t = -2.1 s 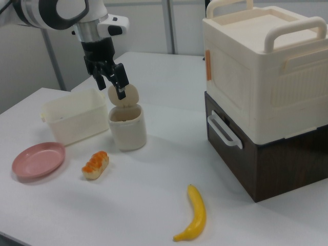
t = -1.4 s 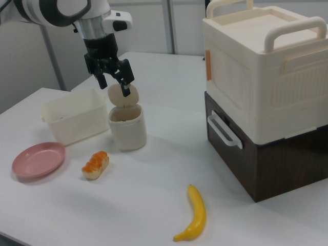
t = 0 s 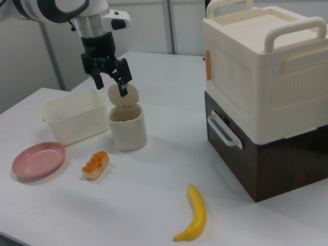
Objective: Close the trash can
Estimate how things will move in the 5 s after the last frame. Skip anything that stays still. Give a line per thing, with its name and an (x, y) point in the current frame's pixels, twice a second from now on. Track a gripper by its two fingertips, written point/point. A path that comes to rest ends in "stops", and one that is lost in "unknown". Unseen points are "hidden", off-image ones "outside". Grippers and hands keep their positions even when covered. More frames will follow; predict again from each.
gripper: (124, 95)/(102, 89) (124, 90)/(102, 84) (125, 86)/(103, 80) (122, 91)/(113, 88) (123, 95)/(123, 95) (127, 97)/(127, 97) (130, 79)/(129, 79) (132, 69)/(132, 69) (124, 71)/(124, 71) (123, 77)/(123, 77) (127, 87)/(127, 87)

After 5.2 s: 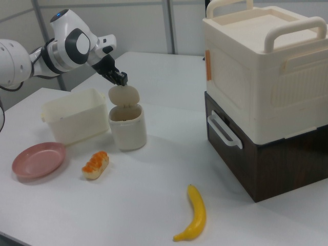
small white trash can: (127, 120) (127, 123) (128, 125) (128, 127) stops
gripper: (128, 90)/(128, 90) (132, 90)/(132, 90) (133, 95)/(133, 95) (128, 107)/(127, 107) (123, 113)/(123, 113) (123, 114)/(123, 114) (127, 110)/(127, 110) (118, 92)/(118, 92) (118, 92)/(118, 92) (118, 94)/(118, 94) (122, 95)/(112, 91)

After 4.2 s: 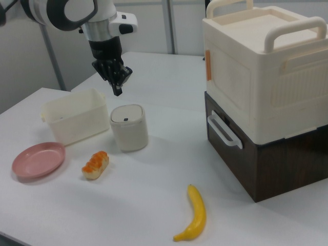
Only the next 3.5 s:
gripper: (119, 94)/(119, 94) (118, 94)/(117, 93) (125, 95)/(108, 87) (120, 94)/(101, 85) (114, 94)/(95, 85) (113, 96)/(93, 88) (111, 96)/(91, 89) (110, 96)/(90, 89)

